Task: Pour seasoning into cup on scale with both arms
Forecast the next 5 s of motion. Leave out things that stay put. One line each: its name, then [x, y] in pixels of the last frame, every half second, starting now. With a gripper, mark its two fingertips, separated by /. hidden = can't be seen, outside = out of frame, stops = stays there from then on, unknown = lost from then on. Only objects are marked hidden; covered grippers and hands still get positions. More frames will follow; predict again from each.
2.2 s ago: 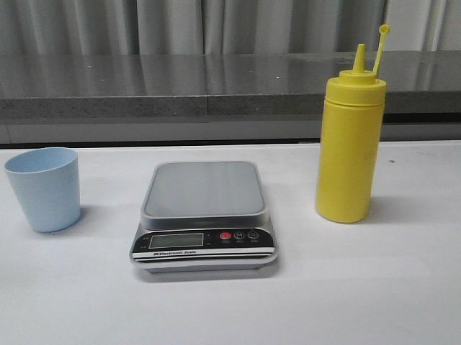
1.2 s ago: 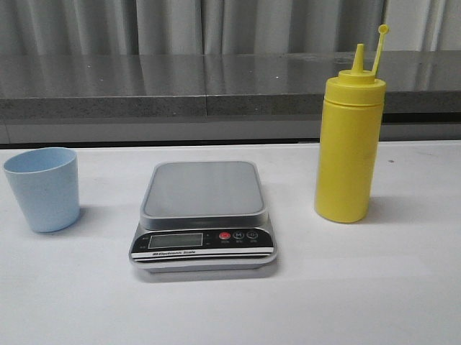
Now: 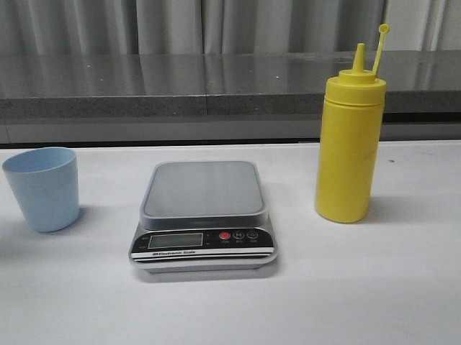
light blue cup: [45, 189] [45, 189] [45, 189] [67, 148] [155, 98] [195, 128] [199, 143] [198, 149] [197, 155] stops
robot's left gripper: outside outside/[5, 149] outside/[31, 192] [21, 163]/[24, 162] [121, 75]/[123, 75] [172, 118]/[174, 118] [174, 139]/[176, 139] [171, 140]/[177, 141] [152, 130]/[192, 135] [44, 8]/[91, 4] outside

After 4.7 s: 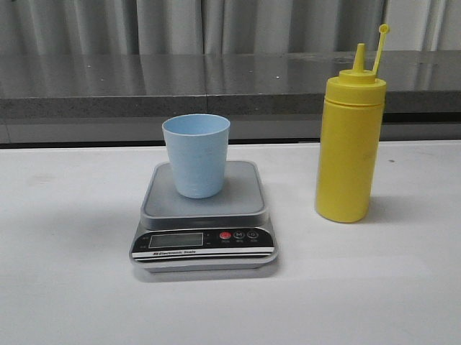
robot's right gripper: outside outside outside outside outside outside outside outside outside [446, 85]/outside [385, 134]/[436, 127]

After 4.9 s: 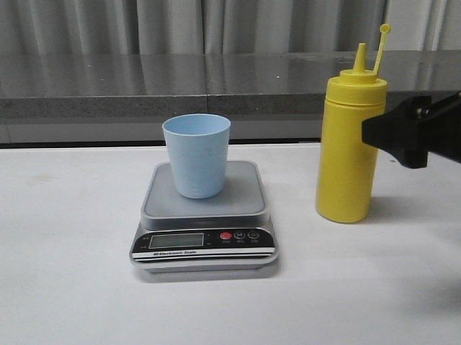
yellow squeeze bottle: [350, 141] [351, 141] [352, 140] [352, 135] [344, 125] [323, 109] [302, 94] [288, 86] [288, 87] [294, 83] [301, 79]
robot's right gripper: [389, 127]/[441, 122] [360, 147]/[406, 139] [335, 143]/[377, 134] [334, 147]/[367, 140] [328, 122]/[361, 107] [304, 107]/[325, 77] [293, 100]/[301, 61] [286, 108]/[282, 67] [297, 107]/[286, 67] [302, 100]/[287, 61] [301, 99]/[296, 59]

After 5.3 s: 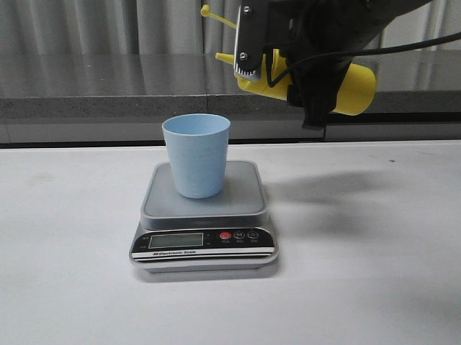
yellow squeeze bottle: [301, 78] [310, 59] [324, 58] [337, 77] [347, 89] [338, 108] [328, 126] [323, 139] [328, 137] [329, 137] [336, 137]
robot's right gripper: [298, 99]/[300, 59] [299, 83]/[313, 45] [306, 44]/[338, 26] [311, 80]/[345, 69] [334, 103]/[371, 95] [312, 114]/[347, 103] [307, 141]/[340, 129] [304, 148]/[337, 135] [300, 147]/[340, 132] [299, 144]/[340, 129] [314, 149]/[356, 134]

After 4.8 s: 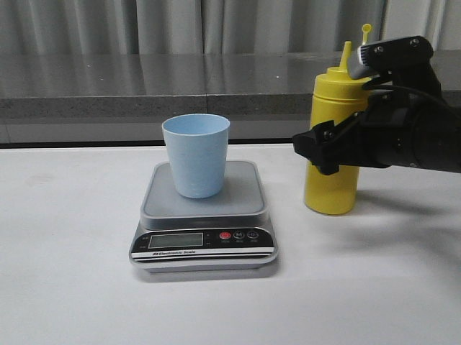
robot's right gripper: [309, 143]/[350, 128] [320, 160]/[362, 146] [359, 140]/[409, 128] [438, 82]/outside outside stops

